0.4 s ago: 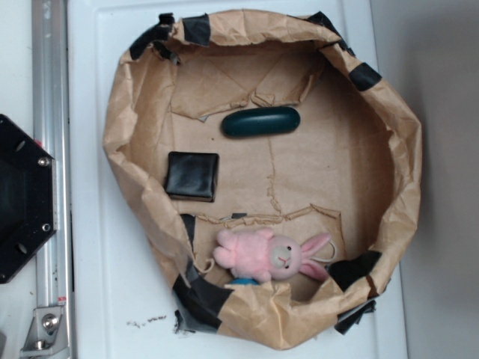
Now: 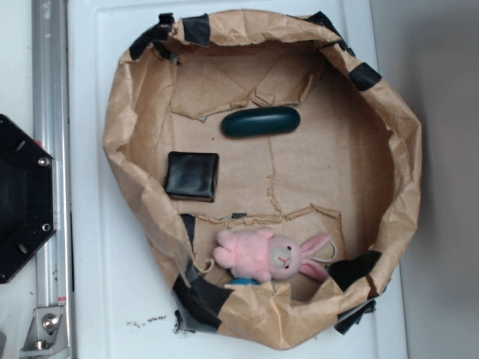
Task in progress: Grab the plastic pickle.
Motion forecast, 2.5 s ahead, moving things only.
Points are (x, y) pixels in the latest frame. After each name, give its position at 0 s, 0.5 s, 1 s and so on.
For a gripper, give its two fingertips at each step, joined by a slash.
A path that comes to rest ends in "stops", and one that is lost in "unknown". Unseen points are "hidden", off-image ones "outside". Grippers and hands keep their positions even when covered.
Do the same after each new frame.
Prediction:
black robot gripper: outside (201, 150)/(269, 150) (234, 126)/(301, 127) (235, 120)/(298, 124) (236, 114)/(296, 122) (237, 109)/(293, 120)

